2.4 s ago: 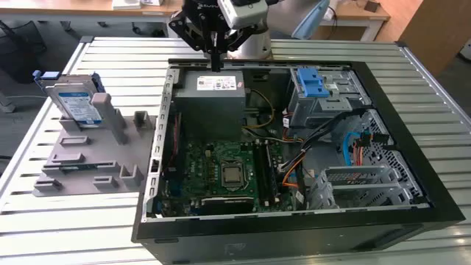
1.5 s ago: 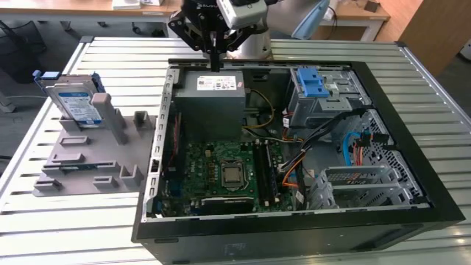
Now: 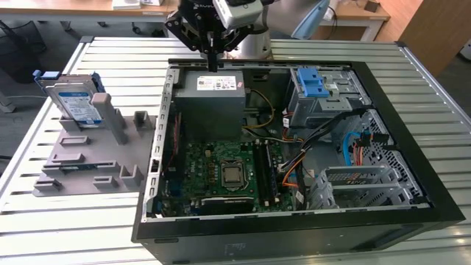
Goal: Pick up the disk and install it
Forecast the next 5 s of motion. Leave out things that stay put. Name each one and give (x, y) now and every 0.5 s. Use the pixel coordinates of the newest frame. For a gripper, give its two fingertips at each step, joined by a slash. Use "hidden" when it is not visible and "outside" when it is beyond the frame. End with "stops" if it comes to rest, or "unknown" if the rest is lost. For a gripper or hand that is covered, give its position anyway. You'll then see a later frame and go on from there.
gripper: (214, 69)/(214, 69) (213, 69)/(213, 69) (211, 69)/(211, 69) (208, 69)/(208, 69) (206, 68)/(205, 68) (202, 68)/(202, 68) (199, 68)/(199, 68) (196, 68)/(195, 68) (192, 68)/(192, 68) (189, 68)/(188, 68) (186, 68)/(185, 68)

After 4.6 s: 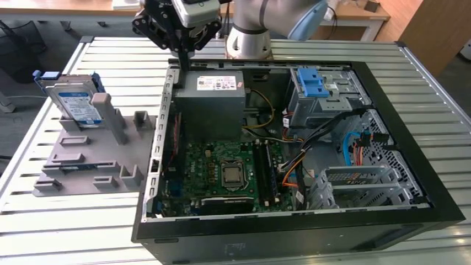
gripper: (188, 68)/(188, 68) (185, 68)/(185, 68) (182, 67)/(182, 67) (179, 67)/(179, 67) (176, 66)/(175, 66) (172, 66)/(172, 66) (169, 65)/(169, 65) (167, 64)/(166, 64) stops

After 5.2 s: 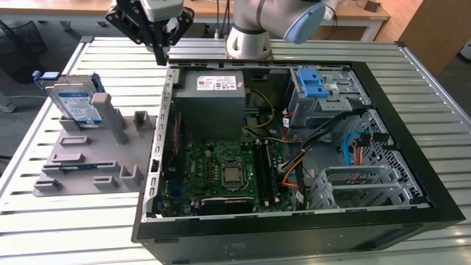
gripper: (164, 63)/(164, 63) (162, 62)/(162, 62) (157, 61)/(157, 61) (152, 61)/(151, 61) (147, 60)/(146, 60) (142, 59)/(141, 59) (137, 59)/(136, 59) (132, 59)/(132, 59) (128, 59)/(128, 59) (126, 60)/(126, 60) (123, 58)/(122, 58)

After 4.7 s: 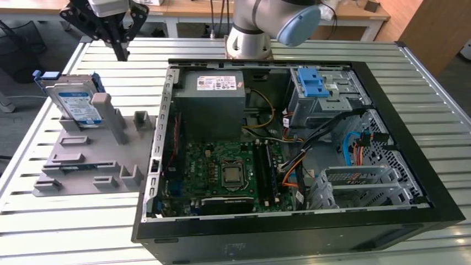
gripper: (125, 59)/(125, 59) (120, 58)/(120, 58) (115, 57)/(115, 57) (109, 56)/(109, 56) (102, 55)/(102, 55) (95, 54)/(95, 54) (88, 54)/(88, 54) (82, 55)/(82, 55) (79, 55)/(78, 55) (74, 56)/(73, 56) (68, 58)/(68, 58)

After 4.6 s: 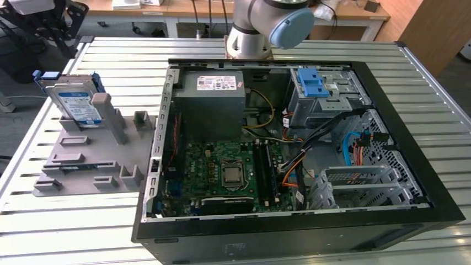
gripper: (72, 57)/(72, 57) (67, 58)/(67, 58) (61, 60)/(61, 60) (55, 62)/(55, 62) (51, 63)/(51, 63) (46, 64)/(46, 64) stops

